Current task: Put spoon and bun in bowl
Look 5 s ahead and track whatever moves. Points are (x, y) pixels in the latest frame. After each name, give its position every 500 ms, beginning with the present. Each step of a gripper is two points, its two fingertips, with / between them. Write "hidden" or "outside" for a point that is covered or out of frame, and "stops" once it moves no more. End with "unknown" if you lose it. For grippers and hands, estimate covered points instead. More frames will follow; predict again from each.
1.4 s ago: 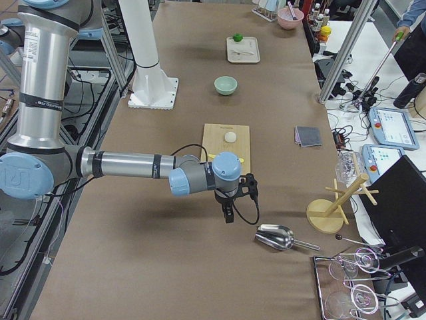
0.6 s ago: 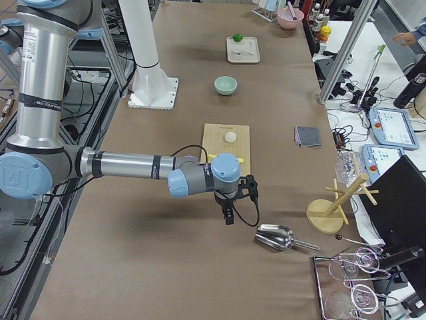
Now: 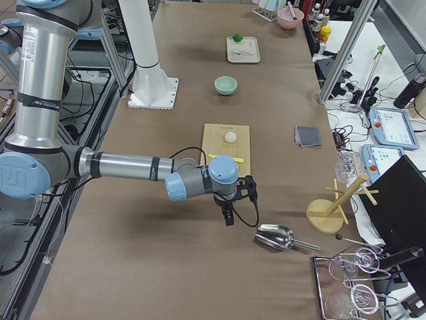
robot's left gripper: outside outside outside (245, 2)/(243, 7) (248, 26)/(246, 32) (249, 43)/(247, 48) (247, 50)/(245, 54) (245, 52)/(244, 53) (244, 60)/(243, 61) (232, 77)/(231, 78) (232, 81)/(232, 82)
robot's right gripper: (224, 199)/(228, 220) (224, 202)/(230, 224) (230, 193)/(234, 215) (235, 159)/(237, 179) (236, 134)/(238, 152) (233, 122)/(236, 137) (233, 121)/(235, 136) (233, 120)/(235, 135) stops

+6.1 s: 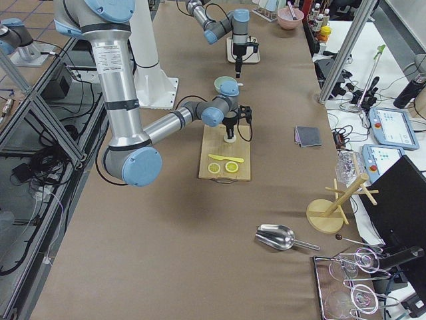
white bun: (230, 138) (227, 117) (225, 97) (222, 85) stops
robot's left gripper: (239, 73)/(238, 78) (243, 54)/(241, 57) (247, 34)/(244, 37) (248, 30)/(244, 34) (248, 27)/(245, 31) (248, 13)/(244, 17) outside/(238, 0) outside stops
robot's right gripper: (230, 136)/(230, 138) (233, 107)/(233, 108) (228, 79)/(228, 80) (225, 72)/(224, 79) (232, 90)/(231, 104) (243, 133)/(247, 149) (240, 160)/(246, 179) (238, 164)/(245, 184) stops

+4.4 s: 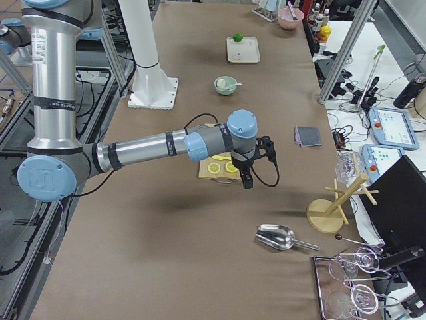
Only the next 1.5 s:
robot's right gripper: (240, 166)/(246, 186) (240, 165)/(246, 186) (237, 168)/(243, 188) (231, 179)/(234, 200)

